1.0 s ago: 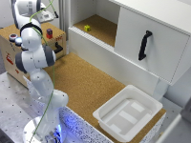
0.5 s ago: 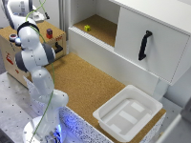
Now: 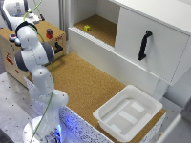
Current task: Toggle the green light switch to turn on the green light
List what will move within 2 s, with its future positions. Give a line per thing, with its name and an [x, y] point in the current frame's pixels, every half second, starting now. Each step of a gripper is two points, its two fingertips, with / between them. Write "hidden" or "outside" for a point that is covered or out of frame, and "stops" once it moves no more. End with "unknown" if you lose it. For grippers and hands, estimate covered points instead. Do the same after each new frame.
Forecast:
gripper: [28, 31]/[19, 33] [25, 35]/[22, 36] [25, 39]/[25, 39] [24, 37]/[24, 37] [28, 30]/[24, 30]

